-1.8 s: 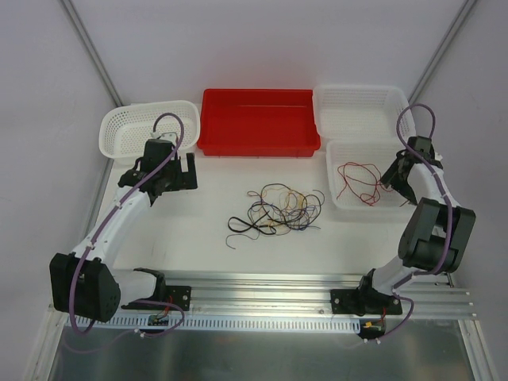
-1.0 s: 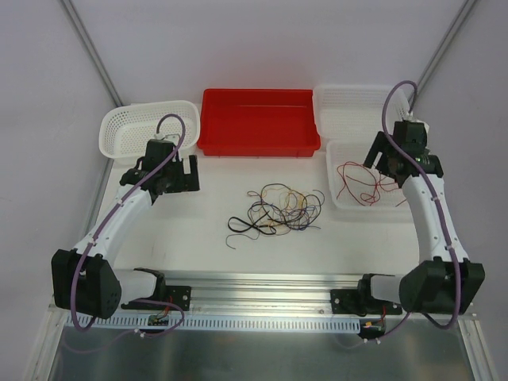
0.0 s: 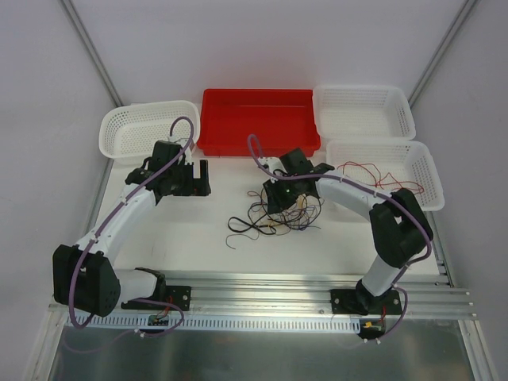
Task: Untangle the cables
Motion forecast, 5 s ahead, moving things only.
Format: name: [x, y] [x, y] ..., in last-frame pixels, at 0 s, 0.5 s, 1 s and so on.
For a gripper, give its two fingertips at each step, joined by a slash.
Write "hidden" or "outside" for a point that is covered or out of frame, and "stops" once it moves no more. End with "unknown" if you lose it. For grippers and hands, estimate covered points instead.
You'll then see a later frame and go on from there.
thin purple cable: [287, 206] [279, 187] [294, 151] [317, 118] [342, 87] [356, 78] [354, 104] [351, 117] stops
robot's right gripper: [269, 212]/[272, 209] [270, 162]/[270, 162] [297, 113]/[297, 113] [324, 51]/[324, 51] [365, 24]/[365, 24] [375, 36]/[375, 36] [365, 80]/[365, 80] [356, 97]/[377, 103] [307, 147]/[329, 144] [263, 214]/[280, 210] [246, 214]/[260, 211]

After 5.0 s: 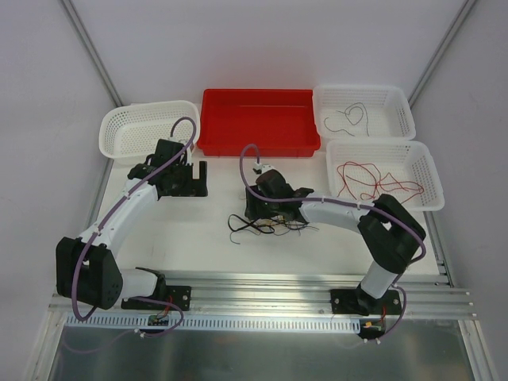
thin purple cable: [265, 220] [266, 201] [267, 183] [271, 166] [294, 214] [310, 221] [319, 223] [319, 222] [319, 221] [318, 217] [305, 176]
thin purple cable: [289, 216] [283, 212] [276, 208] [261, 185] [275, 197] [279, 196] [279, 196] [279, 196] [278, 196] [276, 194] [256, 180]
black cable: [271, 213] [270, 213] [269, 213] [256, 202] [260, 208] [263, 207] [263, 207] [262, 208] [262, 208] [260, 207] [245, 199]
thin yellow-orange cables: [281, 210] [277, 208] [273, 206] [255, 191] [264, 199] [269, 198] [269, 198] [269, 199] [268, 199] [266, 199] [249, 195]
robot's left gripper: [180, 192]/[207, 192] [180, 192]/[207, 193] [180, 193]/[207, 193] [180, 193]/[207, 193] [181, 193]/[208, 194] [214, 195]/[240, 197] [248, 196]/[273, 196] [248, 205]/[257, 204] [246, 205]/[251, 205] [245, 205]/[250, 205] [228, 203]/[232, 202]
robot's right gripper: [246, 214]/[259, 211] [248, 206]/[248, 206] [244, 129]/[244, 129] [268, 108]/[268, 108] [302, 213]/[303, 212] [309, 217]/[327, 212] [302, 211]/[320, 207] [299, 211]/[317, 206] [289, 203]/[305, 198] [296, 199]/[296, 199] [317, 142]/[317, 142]

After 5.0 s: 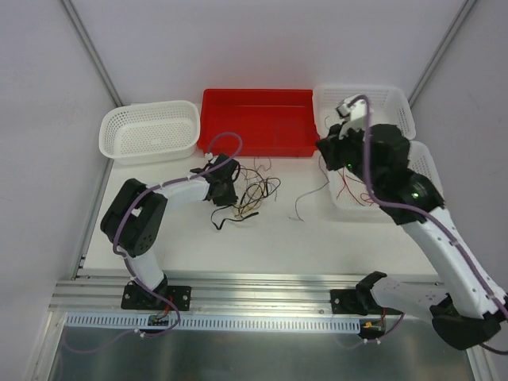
thin purple cable: [304, 173] [323, 163] [299, 207] [313, 243] [312, 244] [312, 244] [310, 244] [311, 247] [310, 247] [306, 244] [312, 229]
thin purple cable: [255, 179] [244, 193] [239, 195] stops
black cable: [244, 198] [236, 205] [228, 207] stops
thin yellow-orange cables: [248, 195] [239, 197] [230, 199] [225, 199] stops
robot's left gripper: [228, 203]/[232, 202] [205, 205]/[210, 203] [183, 203]/[204, 196] [166, 173]/[196, 169] [156, 185]/[187, 184] [148, 183]/[179, 182] [139, 184]/[171, 181] stops
robot's right gripper: [317, 142]/[317, 142] [328, 136]/[328, 136] [300, 174]/[300, 174] [300, 227]/[304, 225] [291, 236]/[310, 226] [304, 249]/[322, 232] [297, 251]/[311, 233] [300, 247]/[308, 237] [301, 240]/[301, 240] [289, 242]/[301, 231] [292, 244]/[300, 235]

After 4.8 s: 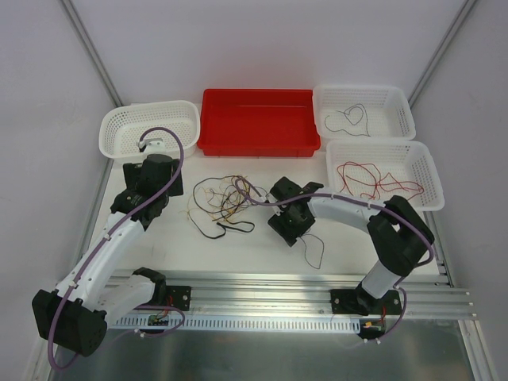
thin purple cable: [306, 244] [325, 199] [345, 154] [359, 126] [363, 122] [365, 124] stops
thin purple cable: [240, 195] [240, 195] [240, 195] [240, 195] [240, 195] [240, 195] [240, 195] [241, 194] [248, 189] [253, 181] [266, 167]
black cable: [227, 207] [227, 207] [227, 207] [227, 207] [227, 207] [227, 207] [227, 207] [228, 207] [234, 210] [238, 218] [241, 221]
thin yellow-orange cables: [225, 199] [225, 199] [225, 199] [225, 199] [225, 199] [225, 199] [225, 199] [228, 199] [238, 198] [245, 198] [250, 200]
robot's left gripper: [139, 185]/[171, 182] [139, 185]/[171, 182] [139, 185]/[171, 182] [141, 185]/[172, 183] [146, 186]/[177, 185] [157, 187]/[187, 187] [171, 193]/[199, 194] [181, 200]/[209, 200] [188, 205]/[214, 204] stops
robot's right gripper: [290, 244]/[301, 233] [300, 235]/[300, 235] [333, 144]/[333, 144] [375, 107]/[375, 107] [356, 98]/[381, 103] [295, 133]/[320, 125] [262, 191]/[275, 178] [260, 196]/[260, 195] [256, 173]/[256, 173] [253, 165]/[253, 165] [277, 127]/[277, 127]

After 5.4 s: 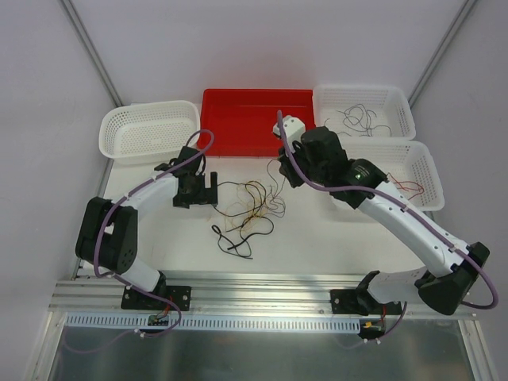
thin purple cable: [275, 190] [283, 196] [285, 197] [286, 198] [286, 199] [291, 201] [314, 198] [322, 195] [303, 210] [294, 227] [290, 239]
thin yellow-orange cables: [251, 208] [251, 209] [251, 209] [251, 209] [251, 209] [251, 209] [249, 209] [243, 209] [239, 210] stops
robot's left gripper: [190, 206]/[216, 204] [220, 195]/[245, 200] [249, 198]/[273, 207] [263, 195]/[275, 216] [276, 211]/[276, 213] [262, 194]/[263, 194] [233, 198]/[234, 198] [218, 200]/[218, 200] [201, 206]/[201, 206] [187, 195]/[207, 193] [173, 178]/[201, 182]
robot's right gripper: [281, 169]/[281, 169] [297, 184]/[297, 184] [301, 187]/[301, 187] [296, 192]/[296, 192] [295, 194]/[295, 194] [305, 199]/[305, 199] [348, 184]/[348, 184] [388, 172]/[388, 172] [305, 213]/[307, 211] [279, 221]/[296, 213] [272, 218]/[286, 211]

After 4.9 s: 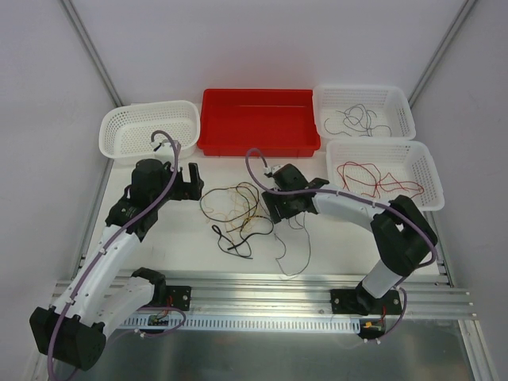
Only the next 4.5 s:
thin purple cable: [292, 236] [287, 237] [291, 205] [292, 200] [292, 204] [293, 206] [293, 204] [294, 203] [313, 174] [337, 129]
robot's left gripper: [175, 179]/[202, 182] [165, 179]/[194, 183] [163, 179]/[192, 184] [163, 180]/[192, 185] [164, 181]/[193, 185] [166, 183]/[194, 187] stops
robot's right gripper: [272, 219]/[288, 212] [281, 207]/[281, 207] [290, 154]/[290, 154] [296, 163]/[296, 163] [295, 201]/[296, 200] [286, 205]/[300, 198] [282, 201]/[295, 194] [290, 201]/[290, 201] [295, 169]/[295, 169] [358, 96]/[358, 96]

